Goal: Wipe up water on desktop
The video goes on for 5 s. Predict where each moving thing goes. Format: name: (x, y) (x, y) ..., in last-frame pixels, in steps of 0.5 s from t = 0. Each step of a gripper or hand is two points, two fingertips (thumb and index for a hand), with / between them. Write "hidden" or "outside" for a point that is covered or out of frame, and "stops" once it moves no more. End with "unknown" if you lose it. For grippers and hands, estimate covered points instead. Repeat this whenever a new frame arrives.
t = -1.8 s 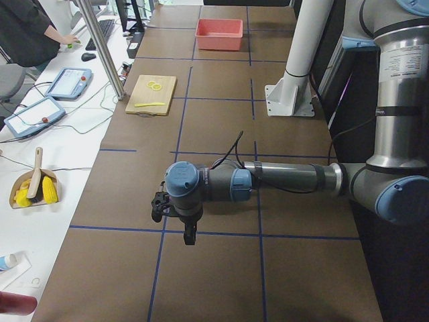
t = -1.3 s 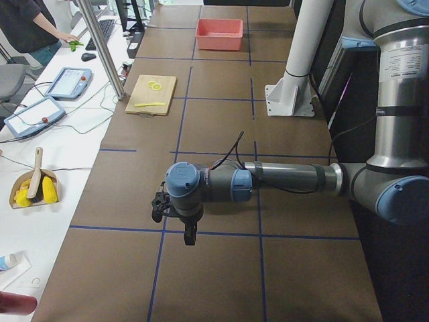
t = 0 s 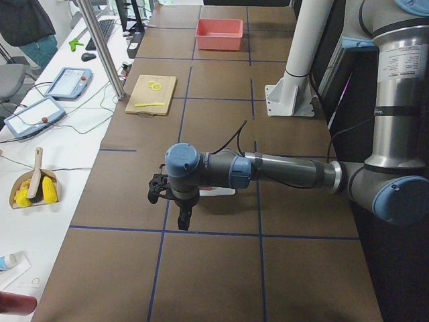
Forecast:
robot's left gripper: (185, 223)/(190, 199) (183, 210)/(189, 186) (184, 199)/(186, 176) (191, 191)/(190, 169) (196, 186)/(194, 166) (198, 184)/(196, 165) (197, 180)/(196, 169) (197, 178)/(196, 171) (197, 175)/(197, 172) (200, 172)/(200, 172) (198, 172)/(198, 171)

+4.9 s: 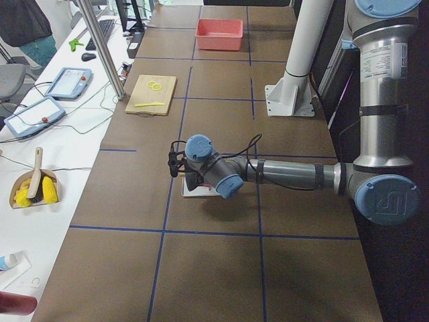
grey and pink cloth: (198, 179) (189, 170) (182, 156) (179, 133) (176, 110) (180, 99) (186, 90) (192, 81) (197, 75) (202, 69) (205, 64)
robot's left gripper: (199, 172)/(199, 171) (194, 168)/(194, 167) (177, 142)/(177, 141) (168, 111)/(168, 111) (170, 98)/(170, 98) (175, 85)/(174, 84) (181, 81)/(181, 80) (189, 73)/(189, 72) (197, 63)/(197, 63) (202, 59)/(202, 58) (204, 55)/(203, 55)
robot's right gripper: outside outside outside (196, 2)/outside (187, 18)/(187, 16) (192, 39)/(189, 37) (206, 56)/(198, 50) (211, 62)/(203, 54) (213, 64)/(205, 55) stops

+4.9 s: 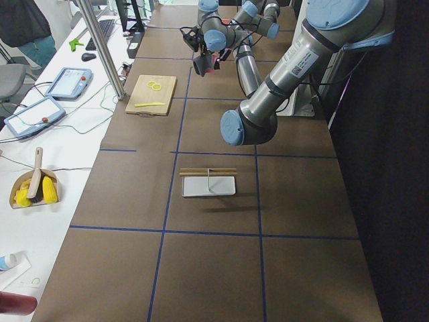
robot's left gripper: (204, 56)/(203, 55) (203, 56)/(203, 55) (203, 57)/(203, 56) (207, 59)/(200, 52) (209, 61)/(198, 49) (200, 72)/(188, 59) (202, 86)/(192, 72) (211, 99)/(202, 84) (211, 111)/(204, 95) stops
robot's right gripper: (214, 65)/(206, 57) (213, 65)/(207, 59) (210, 62)/(210, 62) (211, 62)/(211, 62) (211, 61)/(211, 61) (213, 57)/(212, 57) (211, 51)/(211, 50) (208, 50)/(208, 49) (206, 47)/(205, 47) (210, 54)/(209, 54) (218, 65)/(218, 65)

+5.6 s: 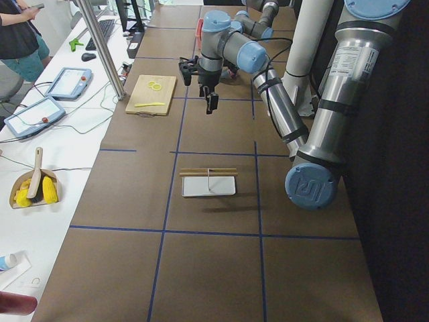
grey and pink cloth: (226, 72) hidden hidden hidden hidden hidden (237, 78) (231, 71) (225, 59) (223, 45) (221, 30)
human hand on the left: (35, 8)/(40, 9) outside outside outside outside outside (15, 64)/(18, 68) (25, 72)/(27, 76) (35, 80)/(37, 83) (32, 77)/(35, 81) (30, 74)/(33, 78)
robot's left gripper: (208, 113)/(202, 98) (209, 112)/(202, 96) (209, 112)/(203, 96) (209, 113)/(203, 97) (209, 113)/(203, 97) (209, 113)/(202, 98) (207, 113)/(201, 97) (207, 113)/(201, 97) (207, 115)/(202, 99) (204, 139)/(204, 123) (189, 181)/(193, 160)
robot's right gripper: (233, 74)/(233, 73) (234, 73)/(234, 73) (218, 69)/(217, 69) (204, 61)/(204, 61) (202, 60)/(202, 59) (216, 70)/(216, 70) (237, 74)/(237, 73) (237, 64)/(236, 64) (223, 38)/(222, 38) (217, 17)/(217, 17) (222, 9)/(222, 9)

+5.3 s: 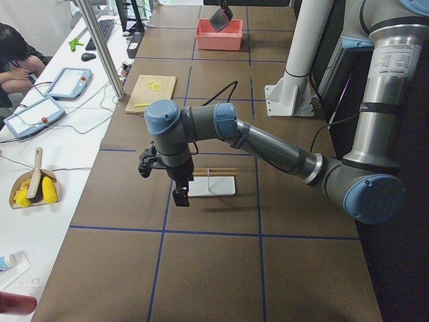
grey and pink cloth: (220, 21) (219, 28) (219, 34) stops
human hand on the left: (28, 72)/(31, 76) (28, 72)/(31, 76) (29, 72)/(31, 76) (28, 74)/(31, 78) (28, 74)/(31, 78) (28, 74)/(31, 77) (29, 74)/(32, 78) outside outside outside (32, 80)/(34, 86)
robot's left gripper: (186, 205)/(191, 182) (185, 228)/(190, 203) (188, 245)/(193, 219) (187, 251)/(193, 224) (192, 254)/(194, 228) (191, 247)/(193, 222) (195, 244)/(196, 219) stops
robot's right gripper: (224, 13)/(224, 13) (222, 16)/(220, 14) (218, 13)/(216, 8) (217, 4)/outside (219, 3)/outside stops

